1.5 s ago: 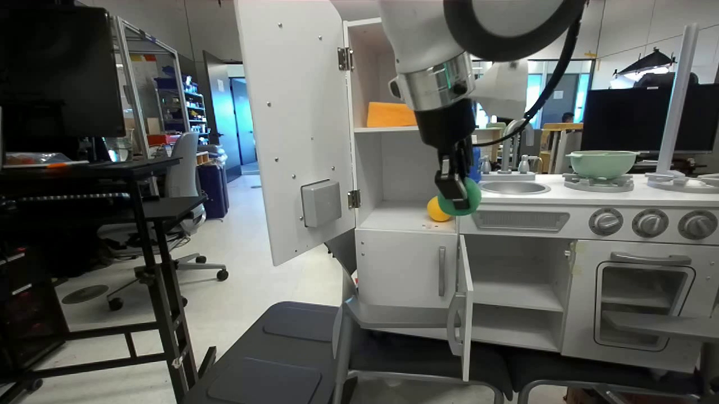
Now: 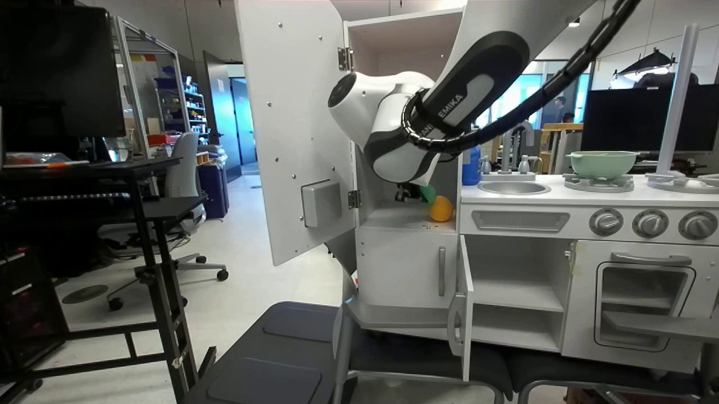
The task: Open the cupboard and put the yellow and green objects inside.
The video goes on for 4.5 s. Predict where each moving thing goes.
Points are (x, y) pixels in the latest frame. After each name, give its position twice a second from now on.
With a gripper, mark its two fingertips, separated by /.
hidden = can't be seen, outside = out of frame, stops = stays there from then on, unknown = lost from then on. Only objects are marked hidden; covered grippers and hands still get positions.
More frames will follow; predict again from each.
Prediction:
green ball: (425, 193) (404, 201) (393, 201) (400, 201) (410, 200) stops
gripper: (428, 190)/(424, 199) (430, 175)/(420, 200) (427, 173)/(416, 203) (403, 168)/(397, 195) (398, 160)/(398, 182) (408, 177)/(411, 199) (414, 173)/(410, 200) (449, 160)/(437, 187) (523, 123)/(495, 135) outside

